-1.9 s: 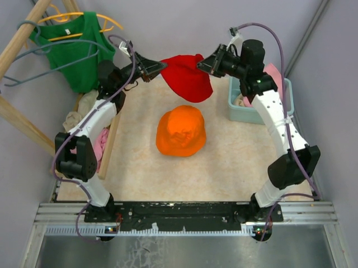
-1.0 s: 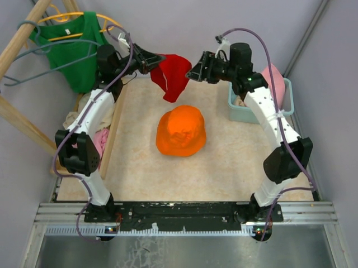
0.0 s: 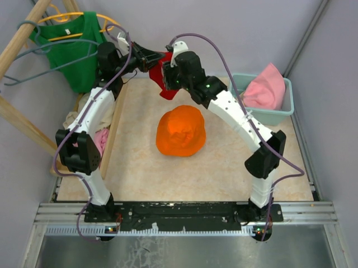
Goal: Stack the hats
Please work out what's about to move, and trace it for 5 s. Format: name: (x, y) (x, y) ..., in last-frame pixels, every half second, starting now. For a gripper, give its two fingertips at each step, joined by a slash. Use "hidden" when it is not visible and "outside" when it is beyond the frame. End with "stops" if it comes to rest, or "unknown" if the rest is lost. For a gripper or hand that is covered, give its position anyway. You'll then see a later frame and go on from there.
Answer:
red bucket hat: (168, 75) (174, 76) (179, 82) (180, 79) (158, 95) (161, 87) (165, 77) (168, 71) (167, 71) (166, 73) (171, 72)
robot's left gripper: (165, 55)/(165, 55) (166, 64)/(166, 64) (168, 77)/(168, 77) (168, 72)/(168, 72) (157, 90)/(157, 90) (160, 77)/(160, 77) (160, 56)/(160, 56) (167, 55)/(167, 55) stops
robot's right gripper: (164, 80)/(170, 78) (184, 75)/(184, 75) (193, 80)/(193, 80) (200, 74)/(200, 74) (235, 88)/(235, 88) (205, 97)/(214, 93) (199, 73)/(203, 76) (193, 58)/(195, 65) (188, 63)/(191, 69) stops

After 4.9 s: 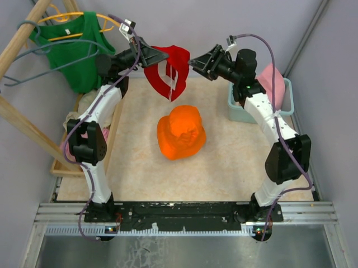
red bucket hat: (168, 73) (186, 68) (193, 81) (190, 99) (186, 109) (183, 121) (180, 130) (181, 130) (183, 130) stops
robot's left gripper: (169, 55)/(169, 55) (169, 58)/(169, 58) (174, 73)/(174, 73) (172, 100)/(172, 100) (165, 114)/(165, 114) (160, 120)/(160, 120) (157, 121)/(156, 119) (158, 123)/(158, 122) (160, 125)/(160, 125) (161, 125)/(161, 125) (161, 122)/(161, 122)
robot's right gripper: (188, 63)/(192, 68) (191, 69)/(191, 69) (210, 65)/(210, 65) (210, 88)/(210, 88) (199, 104)/(199, 104) (189, 120)/(189, 120) (181, 132)/(181, 132) (179, 134)/(179, 134) (177, 118)/(183, 116) (214, 113)/(220, 117) (212, 128)/(216, 132)

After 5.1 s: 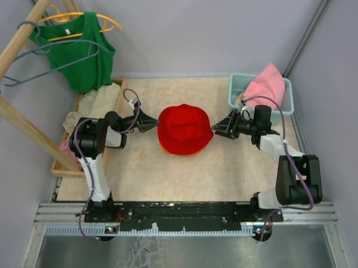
robot's left gripper: (161, 122)/(161, 122) (162, 121)/(162, 121) (162, 121)/(162, 121) (162, 121)/(162, 121) (162, 122)/(162, 122) (162, 122)/(162, 122) (163, 123)/(163, 123) (163, 128)/(163, 128) (163, 132)/(163, 132) (157, 133)/(156, 133) (150, 117)/(150, 116)
robot's right gripper: (212, 127)/(215, 131) (209, 124)/(211, 127) (205, 126)/(205, 127) (205, 127)/(207, 130) (204, 120)/(205, 124) (205, 127)/(205, 127) (213, 135)/(213, 135) (215, 133)/(215, 133) (213, 131)/(213, 131) (217, 128)/(220, 129) (232, 92)/(243, 95)

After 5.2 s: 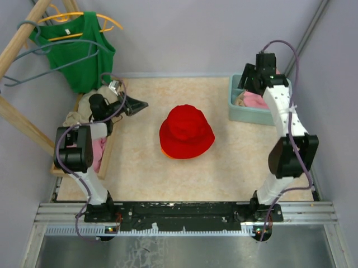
pink bucket hat: (265, 89) (265, 89) (265, 89) (263, 86) (255, 80) (241, 74) (217, 53) (204, 47) (197, 45) (189, 51) (184, 59)
robot's left gripper: (147, 104)/(147, 104) (147, 107)/(147, 107) (148, 109)/(148, 108) (148, 108)/(148, 108) (148, 109)/(148, 109) (147, 100)/(147, 99) (164, 75)/(161, 71) (173, 81)/(167, 73) (184, 81)/(176, 73) (184, 77)/(175, 69) (172, 77)/(172, 77)
robot's right gripper: (241, 87)/(254, 91) (244, 93)/(257, 96) (247, 98)/(253, 99) (252, 94)/(252, 94) (255, 65)/(255, 65) (240, 50)/(240, 50) (216, 26)/(216, 26) (203, 10)/(203, 10) (194, 11)/(194, 11) (190, 22)/(190, 22) (196, 31)/(196, 31)

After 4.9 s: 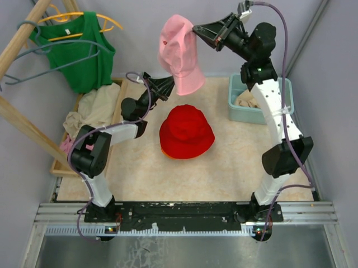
pink bucket hat: (181, 55) (190, 75) (187, 102) (187, 114) (186, 124) (185, 127) stops
beige hat: (256, 97) (256, 97) (256, 97) (256, 97) (256, 97) (256, 97) (256, 97) (256, 97) (260, 87) stops
teal plastic bin: (261, 99) (261, 99) (261, 99) (261, 99) (261, 99) (261, 99) (261, 99) (261, 99) (261, 88) stops
robot's left gripper: (176, 76)/(176, 75) (169, 83)/(169, 83) (169, 108)/(169, 108) (162, 118)/(162, 118) (161, 131)/(161, 131) (159, 137)/(159, 137) (159, 140)/(159, 140) (157, 136)/(157, 136) (156, 130)/(156, 130) stops
robot's right gripper: (192, 28)/(192, 28) (207, 48)/(207, 48) (210, 80)/(210, 80) (210, 92)/(210, 92) (203, 103)/(203, 103) (199, 113)/(200, 114) (233, 124)/(233, 124) (248, 125)/(248, 125) (245, 105)/(245, 105) (219, 111)/(222, 115) (208, 113)/(211, 117)

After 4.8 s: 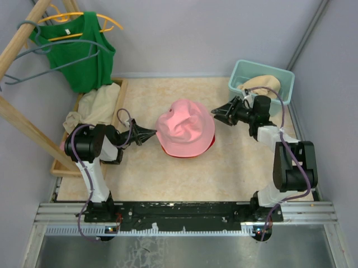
robot's left gripper: (156, 131)/(156, 131) (156, 131)/(156, 131) (157, 137)/(157, 137) (157, 143)/(157, 143) (157, 148)/(157, 148) (161, 151)/(161, 151) (166, 155)/(166, 154) (156, 155)/(156, 153) (155, 125)/(155, 122) (157, 128)/(157, 125) (158, 124)/(158, 122)
robot's right gripper: (212, 111)/(214, 115) (209, 119)/(209, 119) (211, 127)/(211, 127) (214, 132)/(214, 132) (212, 131)/(212, 131) (202, 117)/(202, 117) (201, 111)/(205, 112) (210, 105)/(218, 108) (244, 68)/(261, 74) (260, 85)/(275, 92) (258, 91)/(268, 96)

